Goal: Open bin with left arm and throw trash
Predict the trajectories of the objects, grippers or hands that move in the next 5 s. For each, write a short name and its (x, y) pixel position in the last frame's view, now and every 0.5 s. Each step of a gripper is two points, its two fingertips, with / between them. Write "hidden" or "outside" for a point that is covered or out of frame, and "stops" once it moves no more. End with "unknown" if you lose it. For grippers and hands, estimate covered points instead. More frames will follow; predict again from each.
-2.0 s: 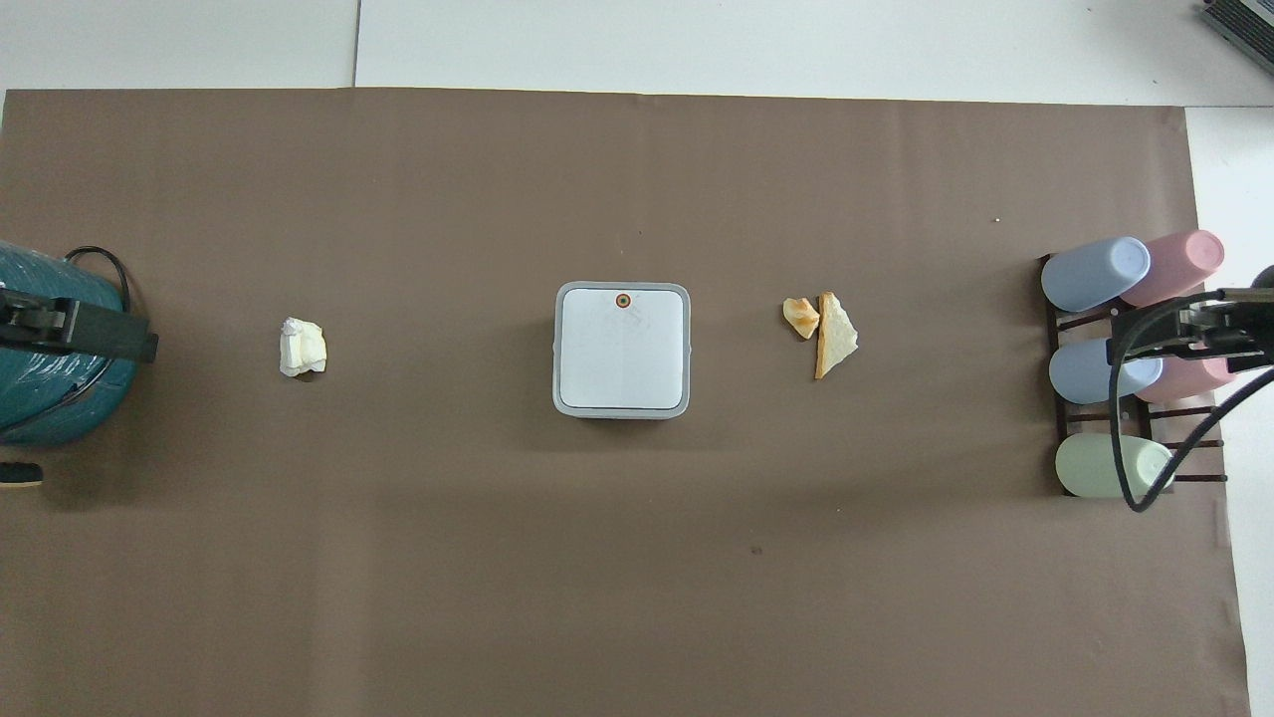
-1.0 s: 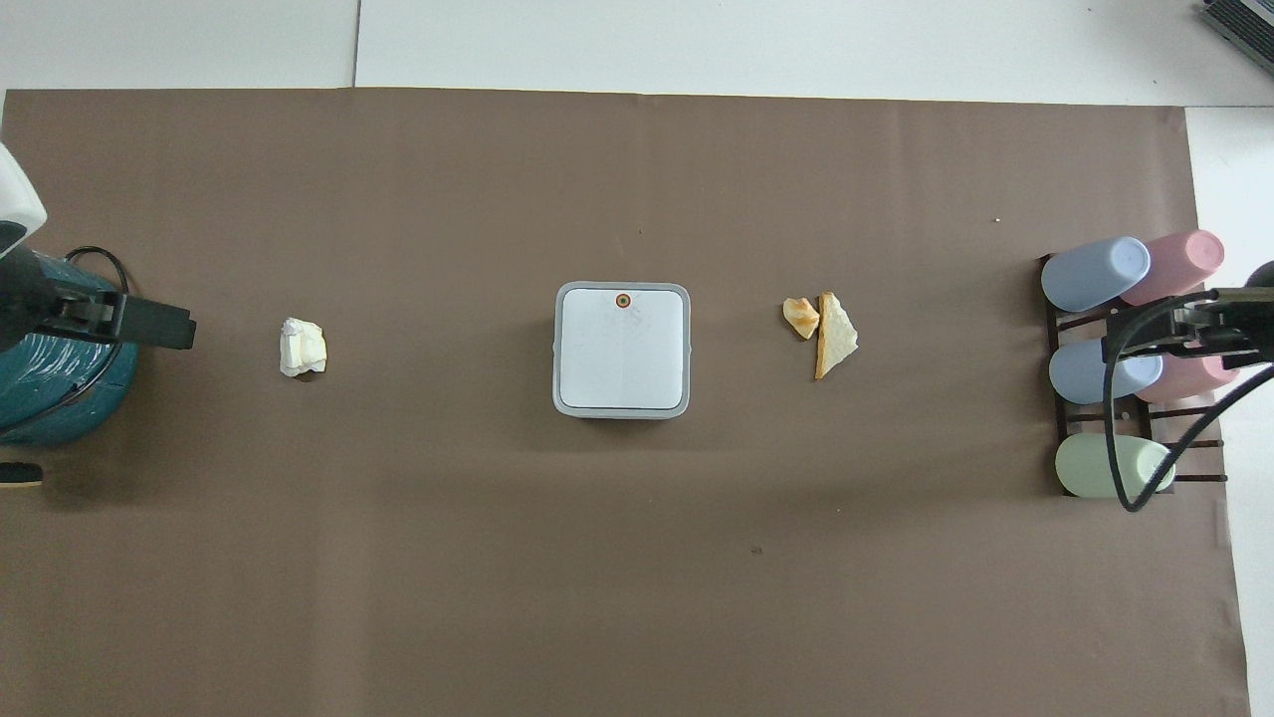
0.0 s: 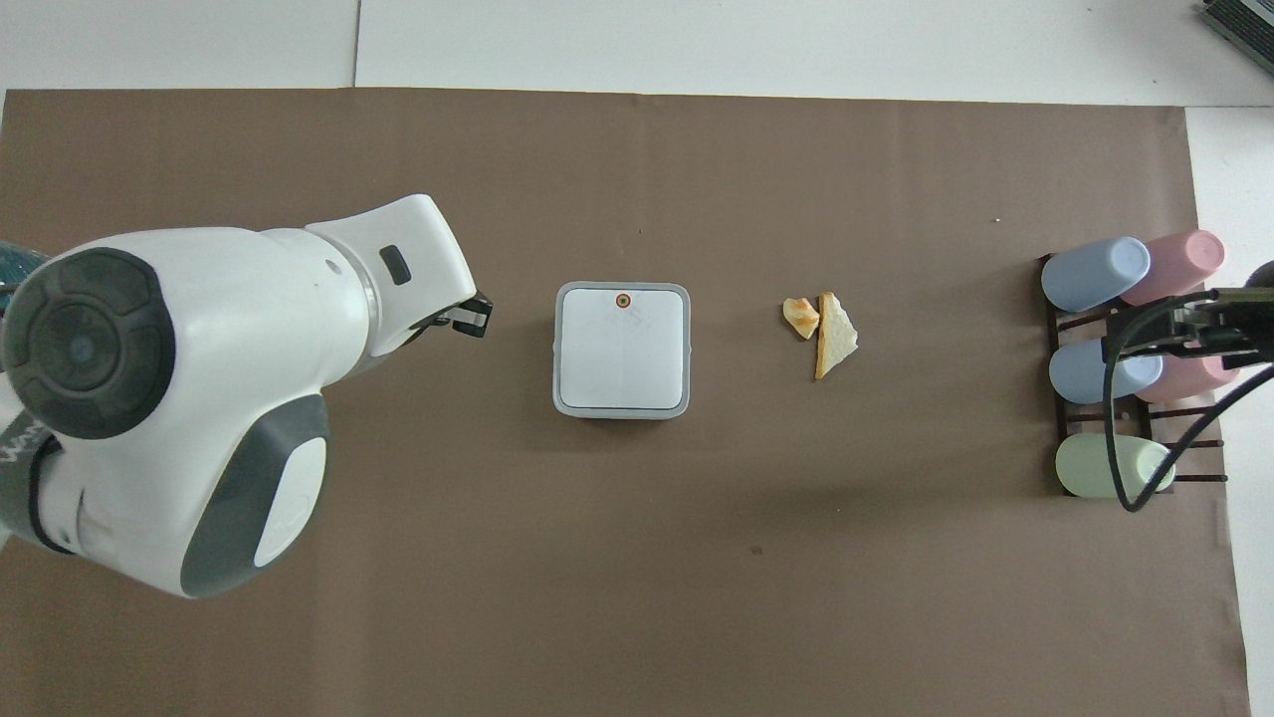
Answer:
white bin lid: (621, 351) (621, 351) (621, 351) (621, 351) (621, 351) (621, 353) (621, 391) stops
robot's left gripper: (454, 280)/(448, 278) (577, 277)/(576, 277) (633, 276)/(632, 276) (625, 280)/(623, 279) (622, 293)/(619, 292) (613, 293)/(606, 291) (536, 313)/(528, 311) (400, 327)/(363, 324) (293, 297)/(191, 291) (214, 277)/(115, 271) (253, 281)/(169, 278)

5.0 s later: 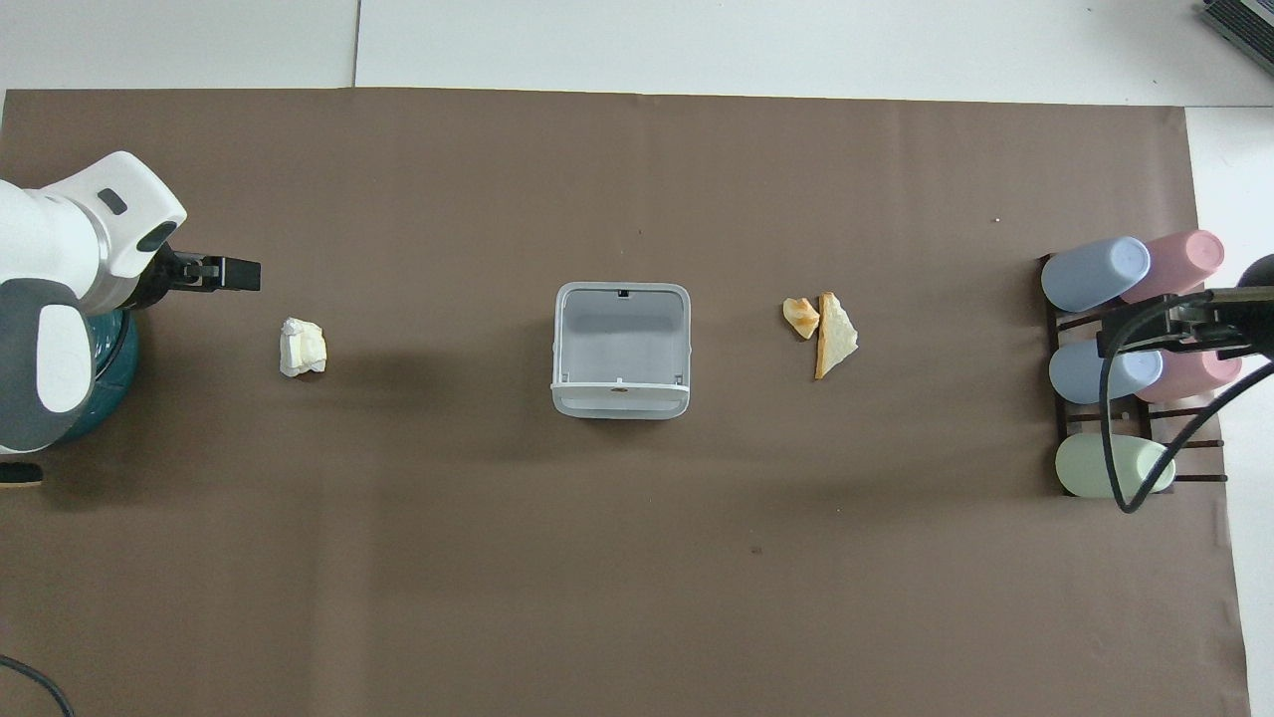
crumpled white paper: (303, 347) (303, 347) (303, 349) (292, 349) (285, 345) (269, 326) (259, 299) (353, 300) (495, 312) (609, 323) (637, 338)
small bread piece: (800, 317) (800, 317) (800, 317) (802, 308) (785, 283) (705, 269) (637, 320) (634, 366) (635, 383) stops
robot's left gripper: (249, 277)/(163, 274) (285, 306)/(209, 304) (307, 330)/(249, 329) (286, 331)/(276, 331) (283, 329)/(277, 329) (265, 303)/(260, 303) (239, 275)/(232, 274) (349, 275)/(343, 274) (497, 283)/(490, 282) (613, 291)/(607, 291) (652, 300)/(596, 301)
robot's right gripper: (1218, 344)/(1106, 343) (1002, 292)/(917, 304) (828, 293)/(780, 317) (809, 310)/(782, 326) (814, 279)/(811, 281) (687, 279)/(684, 279) (636, 314)/(629, 313) (661, 318)/(604, 306) (849, 237)/(780, 225) (884, 258)/(821, 276) (862, 287)/(812, 306)

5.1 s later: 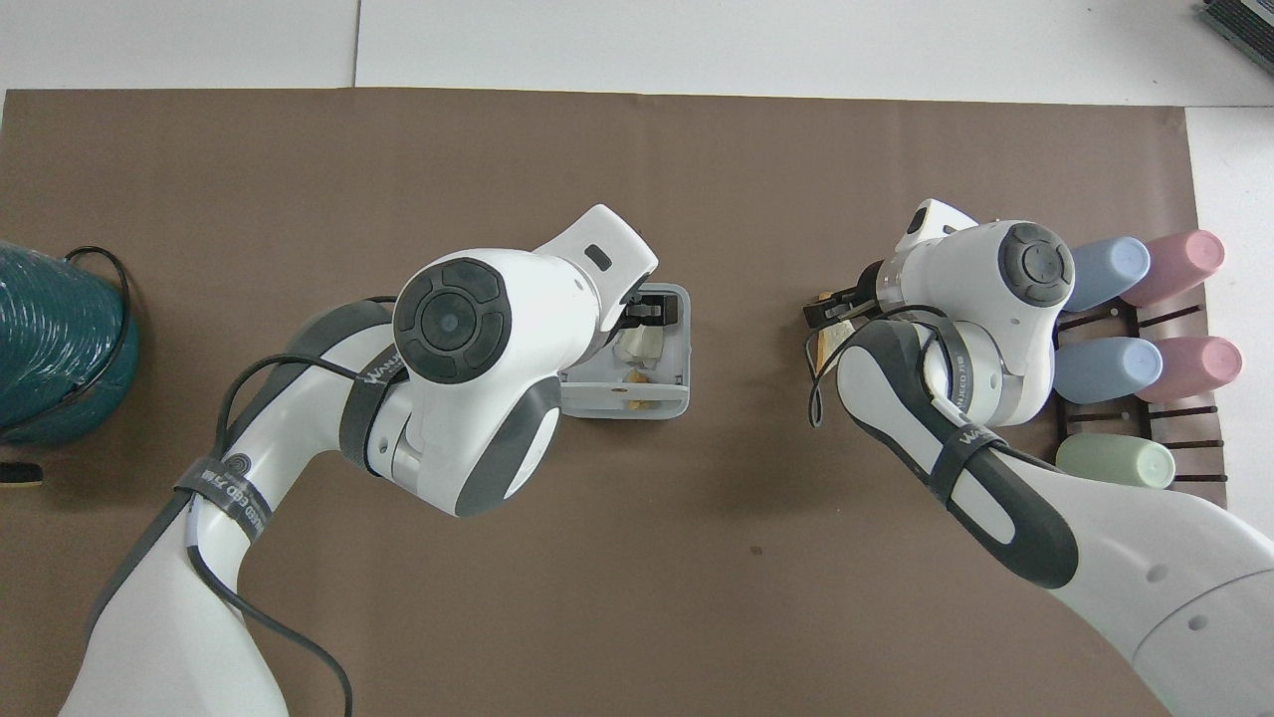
triangular bread slice: (834, 335) (836, 330) (801, 300) (715, 267) (631, 303) (619, 333) (630, 346) stops
robot's left gripper: (652, 303)/(584, 304) (556, 311)/(469, 312) (357, 300)/(265, 289) (225, 289)/(119, 277) (171, 310)/(58, 299) (174, 327)/(63, 318) (162, 327)/(51, 319) (161, 327)/(51, 319) (158, 326)/(46, 318) (148, 325)/(33, 316) (146, 325)/(31, 316)
robot's right gripper: (860, 291)/(813, 310) (837, 304)/(826, 308) (843, 249)/(836, 249) (719, 226)/(712, 225) (647, 264)/(640, 263) (639, 291)/(627, 289) (675, 294)/(605, 282) (856, 212)/(778, 189) (1064, 253)/(970, 240) (1235, 334)/(1126, 326) (1215, 360)/(1105, 356)

